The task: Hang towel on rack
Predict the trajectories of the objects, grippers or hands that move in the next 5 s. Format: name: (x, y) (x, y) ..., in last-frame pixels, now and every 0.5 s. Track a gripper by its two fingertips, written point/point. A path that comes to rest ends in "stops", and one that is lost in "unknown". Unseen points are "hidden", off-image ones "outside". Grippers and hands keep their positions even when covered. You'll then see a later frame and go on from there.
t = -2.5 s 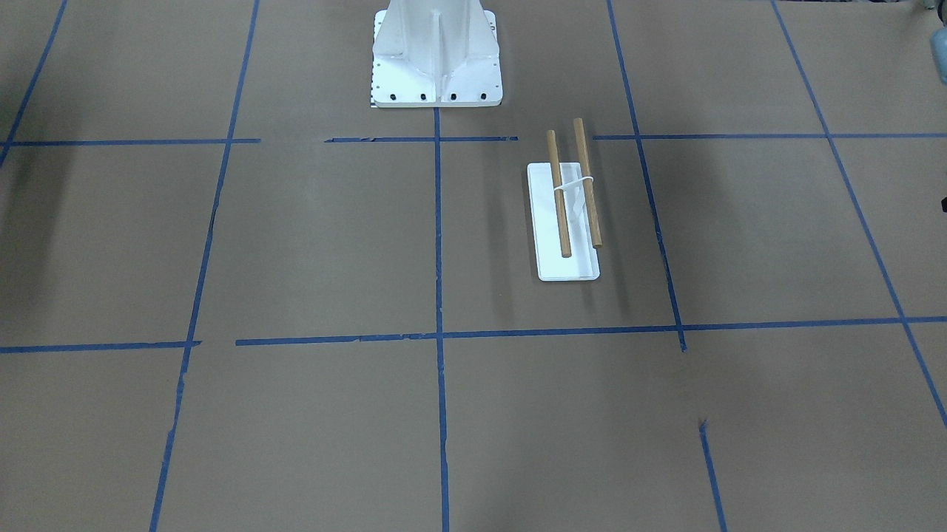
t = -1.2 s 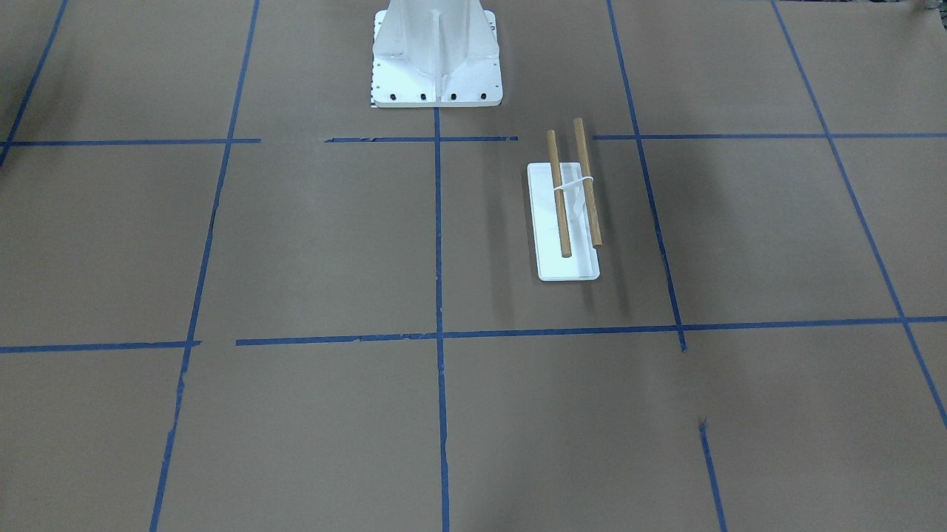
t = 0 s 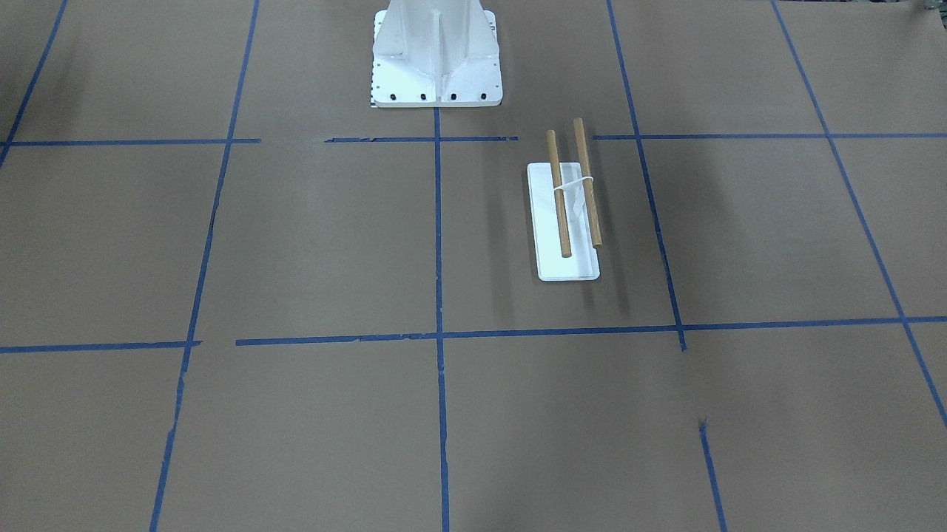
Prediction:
purple towel: hidden hidden hidden hidden hidden (317, 195) (407, 175) (444, 168) stops
robot's left gripper: outside outside outside outside outside/(912, 202) (809, 230)/(762, 220) (665, 201)/(622, 204) (588, 166)/(547, 164) (538, 134)/(499, 130) (512, 122)/(473, 117) (492, 124)/(456, 118)
robot's right gripper: outside outside outside outside (33, 156)/(32, 156) (304, 103)/(304, 103) (425, 85)/(424, 85) (459, 80)/(458, 80) (468, 83)/(467, 84) (472, 78)/(472, 78) (476, 74)/(475, 75)

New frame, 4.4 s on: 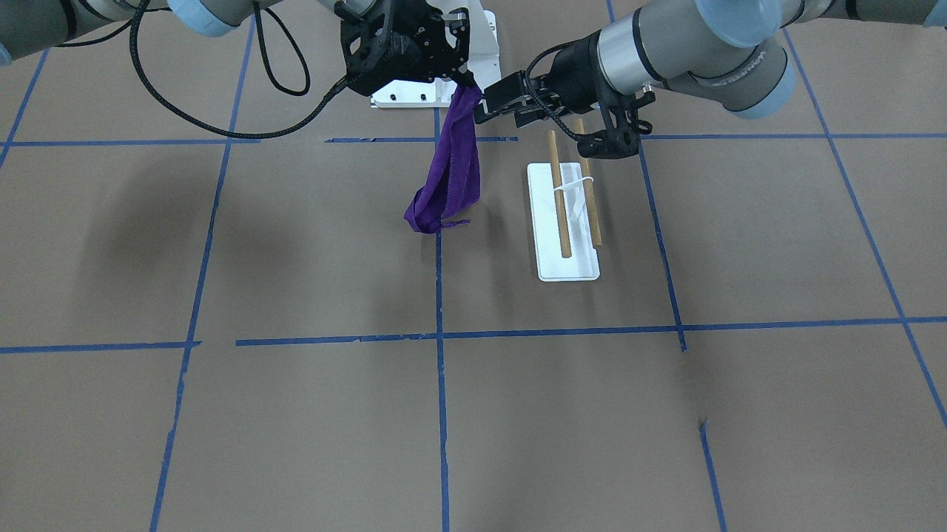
purple towel: (450, 171) (450, 171) (451, 171) (451, 173) (451, 175) (451, 177) (472, 179) (520, 181) (567, 182) (565, 187) (559, 192)
robot's left gripper: (514, 122)/(475, 117) (494, 124)/(457, 118) (478, 124)/(458, 120) (475, 120)/(454, 116) (465, 116)/(457, 114) (461, 114)/(460, 113) (463, 115)/(461, 114) (502, 128)/(501, 128) (659, 156)/(658, 155) (697, 159)/(696, 158) (731, 179)/(708, 166)
robot's right gripper: (472, 79)/(471, 79) (476, 74)/(475, 75) (477, 74)/(476, 75) (477, 75)/(476, 75) (476, 76)/(475, 76) (473, 76)/(472, 77) (479, 59)/(445, 81) (410, 33)/(360, 67) (346, 73)/(297, 97) (334, 97)/(284, 116) (306, 112)/(256, 127)

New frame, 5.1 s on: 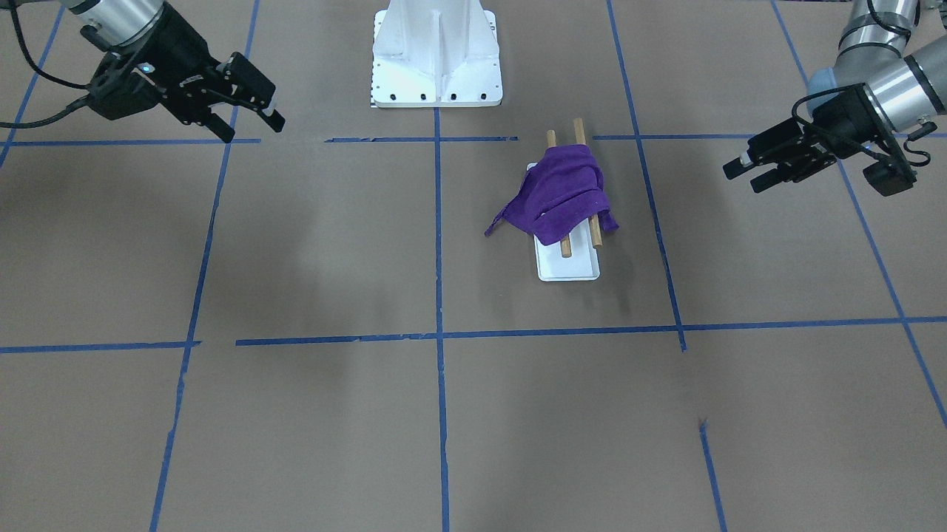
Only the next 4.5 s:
robot's left gripper: (747, 188)/(722, 174) (816, 233)/(781, 216) outside/(923, 241) outside outside outside outside/(946, 190) outside/(944, 187) outside/(944, 189) outside
robot's right gripper: (280, 123)/(231, 135) (137, 163)/(82, 166) outside outside outside outside outside outside outside outside

